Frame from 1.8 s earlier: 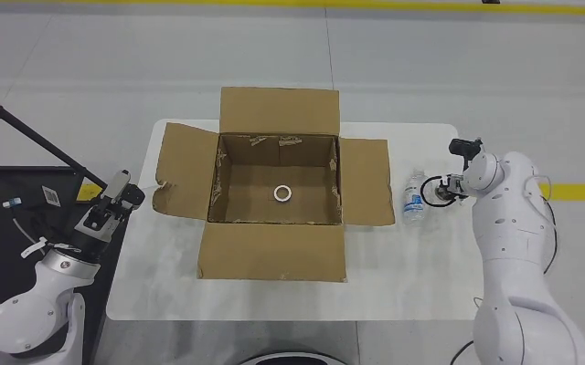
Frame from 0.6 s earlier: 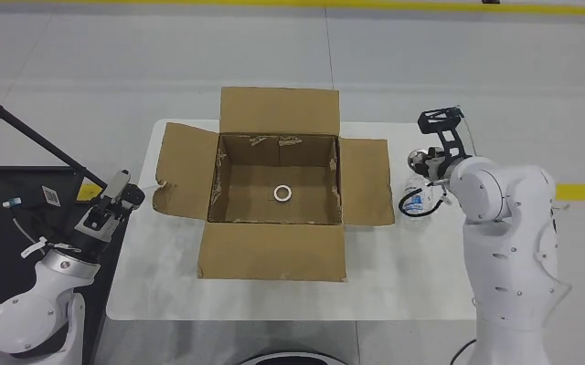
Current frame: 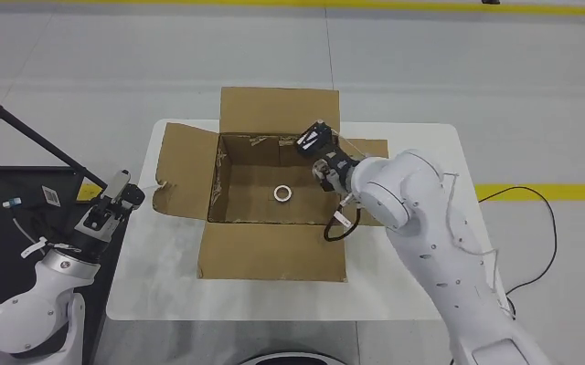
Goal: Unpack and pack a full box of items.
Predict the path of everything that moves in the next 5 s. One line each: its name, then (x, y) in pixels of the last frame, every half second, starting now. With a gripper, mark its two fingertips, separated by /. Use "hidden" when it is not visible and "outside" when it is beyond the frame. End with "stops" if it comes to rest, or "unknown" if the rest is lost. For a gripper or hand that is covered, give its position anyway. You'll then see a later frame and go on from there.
metal flange: (323, 171) (300, 184) (302, 185) (305, 186) stops
clear plastic water bottle: hidden (418, 195) (418, 195) (418, 195) (418, 195) (418, 195) (418, 195) (418, 195) (419, 182) (420, 169) (413, 127)
robot's right gripper: (319, 172)/(326, 166) (297, 185)/(302, 179) (298, 186)/(304, 181) (296, 186)/(310, 174) (300, 174)/(327, 153) (396, 167)/(455, 159) (404, 191)/(454, 190) (397, 201)/(445, 199) (403, 200)/(433, 199) (408, 175)/(432, 174) (397, 136)/(422, 132)

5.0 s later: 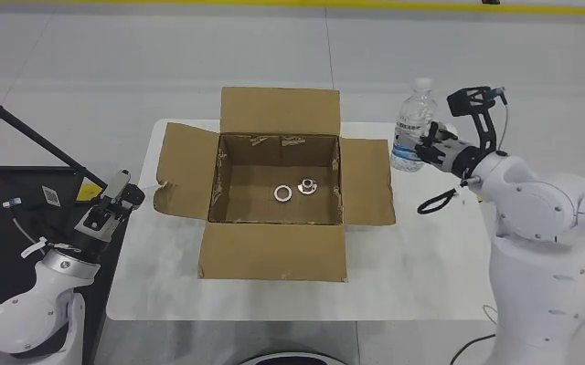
clear plastic water bottle: (413, 127) (350, 127) (314, 149) (279, 172) (279, 172) (279, 172) (279, 172) (279, 172) (281, 170) (280, 175) (277, 188)
robot's left gripper: (132, 189)/(122, 173) (132, 189)/(122, 173) (132, 189)/(122, 173) (132, 189)/(122, 173) (132, 189)/(122, 173) (132, 189)/(122, 173) (132, 189)/(122, 173) (132, 189)/(122, 173) (166, 207)/(163, 201) (153, 192)/(153, 192) (148, 193)/(148, 193)
robot's right gripper: (397, 136)/(422, 132) (337, 142)/(361, 128) (274, 186)/(289, 163) (274, 185)/(289, 162) (274, 185)/(289, 162) (274, 185)/(289, 162) (274, 185)/(289, 162) (274, 185)/(289, 162) (273, 186)/(292, 159) (279, 183)/(291, 166) (274, 199)/(284, 180)

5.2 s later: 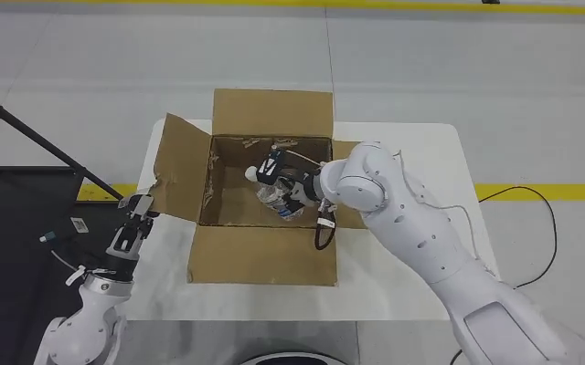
clear plastic water bottle: (276, 193) (273, 203) (277, 204) (279, 208) (278, 208) (278, 209) (278, 209) (285, 205) (293, 209) (287, 212) (277, 216)
robot's right gripper: (274, 205)/(284, 186) (274, 215)/(282, 196) (265, 227)/(283, 181) (262, 220)/(282, 169) (276, 217)/(286, 192) (267, 233)/(284, 187) (268, 220)/(280, 186) (275, 208)/(283, 185) (286, 211)/(293, 188) (269, 219)/(277, 198) (251, 221)/(269, 177)

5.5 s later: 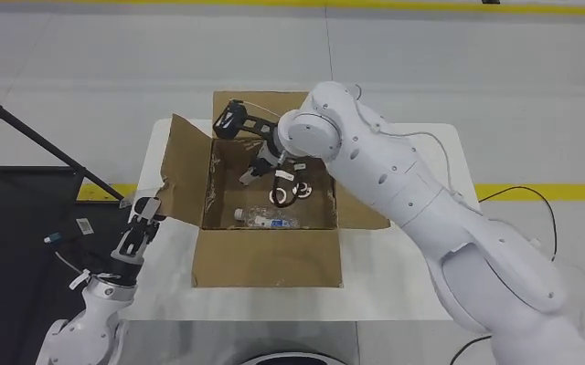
robot's left gripper: (156, 197)/(156, 197) (180, 200)/(182, 200) (193, 203)/(200, 204) (208, 204)/(219, 205) (213, 204)/(225, 203) (183, 199)/(179, 202) (172, 221)/(164, 225) (186, 249)/(175, 266) (208, 270)/(201, 291) (218, 270)/(191, 286) (218, 246)/(187, 257)
robot's right gripper: (241, 184)/(269, 138) (266, 177)/(303, 130) (288, 167)/(323, 126) (352, 166)/(369, 142) (372, 156)/(382, 144) (391, 151)/(393, 167) (372, 163)/(369, 179) (367, 155)/(354, 165) (327, 167)/(323, 169) (303, 185)/(307, 186) (301, 193)/(307, 195)

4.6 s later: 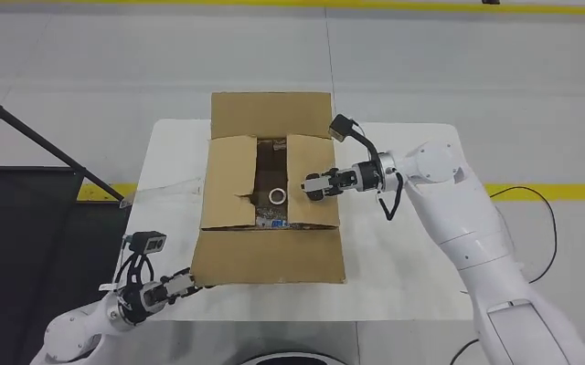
robot's left gripper: (218, 267)/(187, 280) (219, 241)/(187, 250) (218, 215)/(185, 212) (232, 200)/(215, 189) (242, 198)/(229, 186) (242, 198)/(230, 186) (243, 196)/(230, 182) (250, 195)/(242, 179) (250, 194)/(243, 179) (251, 194)/(248, 179) (255, 193)/(254, 178)
robot's right gripper: (303, 186)/(307, 188) (301, 191)/(307, 193) (313, 160)/(311, 157) (317, 111)/(327, 124) (330, 95)/(344, 111) (314, 105)/(329, 121) (324, 99)/(326, 116) (336, 104)/(326, 121) (328, 114)/(321, 139) (322, 126)/(315, 156) (320, 149)/(319, 176)

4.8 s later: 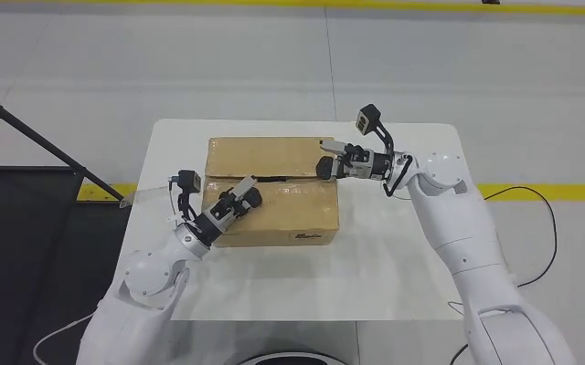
clear tape strip: (161, 192) (161, 192) (161, 192) (161, 192) (161, 192) (142, 176) (148, 162) (160, 148) (200, 142) (251, 176) (261, 185)
robot's left gripper: (254, 194)/(252, 178) (244, 186)/(241, 173) (158, 204)/(135, 190) (169, 206)/(154, 183) (177, 189)/(159, 164) (144, 169)/(123, 149) (141, 152)/(115, 135) (171, 145)/(140, 126) (198, 145)/(170, 125) (227, 144)/(209, 120) (216, 140)/(193, 119)
robot's right gripper: (322, 141)/(317, 169) (316, 151)/(318, 179) (316, 151)/(318, 178) (316, 151)/(318, 178) (316, 151)/(318, 178) (316, 151)/(318, 178) (316, 151)/(318, 178) (316, 151)/(318, 178) (316, 151)/(318, 178) (316, 151)/(318, 178) (312, 147)/(320, 172)

